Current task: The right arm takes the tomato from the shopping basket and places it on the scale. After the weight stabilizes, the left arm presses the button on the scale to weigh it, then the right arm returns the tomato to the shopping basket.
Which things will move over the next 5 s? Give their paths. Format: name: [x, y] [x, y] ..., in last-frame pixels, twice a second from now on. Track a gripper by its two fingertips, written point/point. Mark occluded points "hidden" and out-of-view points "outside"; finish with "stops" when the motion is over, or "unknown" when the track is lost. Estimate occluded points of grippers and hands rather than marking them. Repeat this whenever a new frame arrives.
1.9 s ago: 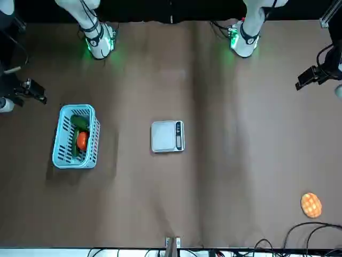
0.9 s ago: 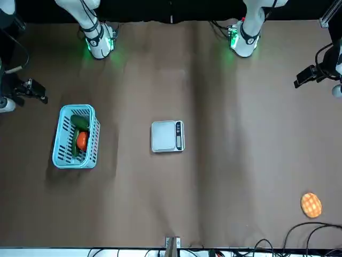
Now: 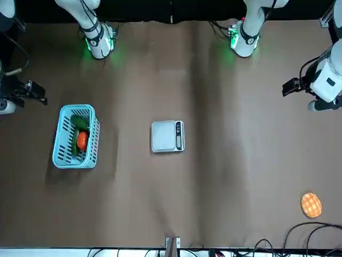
red tomato: [82, 141] [82, 141] [82, 141] [82, 141] [82, 141] [82, 141] [83, 141] [85, 142] [84, 143] [79, 144] [76, 133]
left gripper: [46, 100]/[45, 104] [59, 115]/[58, 119] [74, 126]/[73, 130] [81, 132]/[80, 137] [84, 134]/[82, 138] [86, 135]/[84, 140] [88, 136]/[86, 141] [91, 135]/[89, 141] [90, 136]/[88, 141] [83, 138]/[82, 143] [82, 125]/[79, 131]
right gripper: [283, 92]/[284, 96] [283, 88]/[284, 92] [277, 81]/[276, 84] [278, 76]/[277, 79] [278, 89]/[279, 91] [278, 103]/[280, 103] [277, 114]/[281, 113] [273, 117]/[278, 116] [270, 118]/[275, 118] [268, 117]/[273, 117] [263, 116]/[268, 116]

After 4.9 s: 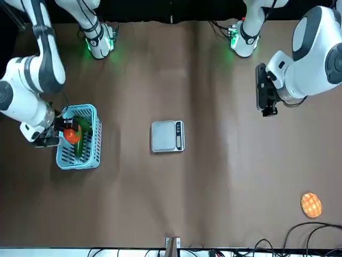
red tomato: [72, 134] [104, 124] [138, 124] [155, 129] [158, 132] [157, 133] [156, 133] [155, 133] stops
left gripper: [77, 126]/[75, 132] [108, 117]/[105, 123] [142, 118]/[140, 123] [158, 123]/[156, 129] [161, 128]/[158, 132] [160, 129]/[158, 133] [160, 129]/[157, 133] [159, 130]/[156, 134] [158, 130]/[155, 134] [152, 134]/[150, 137] [134, 141]/[131, 143]
right gripper: [263, 116]/[268, 116] [260, 117]/[265, 117] [245, 120]/[250, 120] [239, 126]/[243, 127] [226, 134]/[230, 134] [215, 134]/[219, 135] [208, 134]/[211, 135] [200, 134]/[204, 135] [193, 134]/[197, 135] [188, 134]/[191, 134] [181, 132]/[184, 132]

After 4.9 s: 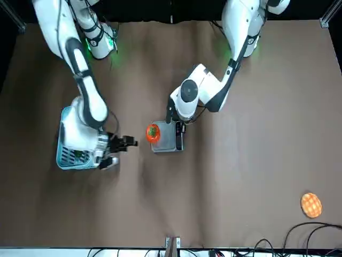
left gripper: [137, 143]/[135, 145] [111, 128]/[108, 130] [84, 113]/[82, 116] [64, 102]/[62, 106] [56, 100]/[55, 104] [50, 98]/[49, 102] [47, 99]/[46, 103] [48, 99]/[47, 103] [48, 100]/[47, 104] [48, 101]/[47, 105] [51, 102]/[50, 107]
right gripper: [182, 132]/[184, 132] [180, 132]/[183, 132] [178, 133]/[181, 133] [177, 133]/[180, 133] [177, 133]/[180, 133] [177, 134]/[180, 134] [177, 133]/[180, 133] [178, 134]/[181, 134] [185, 137]/[189, 137] [195, 140]/[199, 140] [217, 139]/[222, 138]

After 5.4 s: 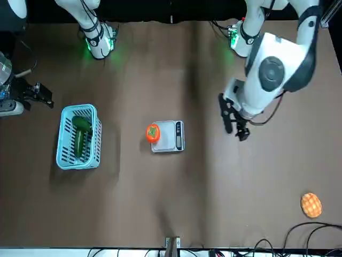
left gripper: [53, 103]/[52, 108] [53, 103]/[52, 108] [55, 103]/[54, 107] [81, 108]/[80, 112] [121, 118]/[120, 122] [143, 127]/[141, 131] [151, 130]/[149, 137] [151, 130]/[149, 137] [152, 129]/[150, 135] [152, 129]/[151, 134] [146, 130]/[144, 134]
right gripper: [240, 141]/[245, 139] [263, 138]/[267, 136] [280, 119]/[281, 119] [278, 100]/[278, 104] [282, 97]/[282, 100] [287, 90]/[288, 94] [292, 83]/[293, 88] [293, 78]/[295, 83] stops

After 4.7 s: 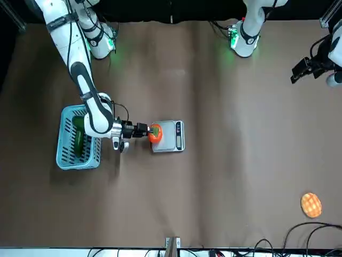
red tomato: [155, 133] [144, 133] [123, 132] [85, 134] [73, 138] [80, 142] [82, 143] [84, 146] stops
left gripper: [153, 130]/[151, 134] [142, 130]/[141, 134] [123, 127]/[121, 132] [87, 127]/[84, 133] [76, 131]/[74, 136] [83, 136]/[81, 141] [86, 137]/[84, 142] [86, 137]/[84, 142] [71, 137]/[70, 142] [59, 120]/[58, 125] [48, 103]/[46, 108]

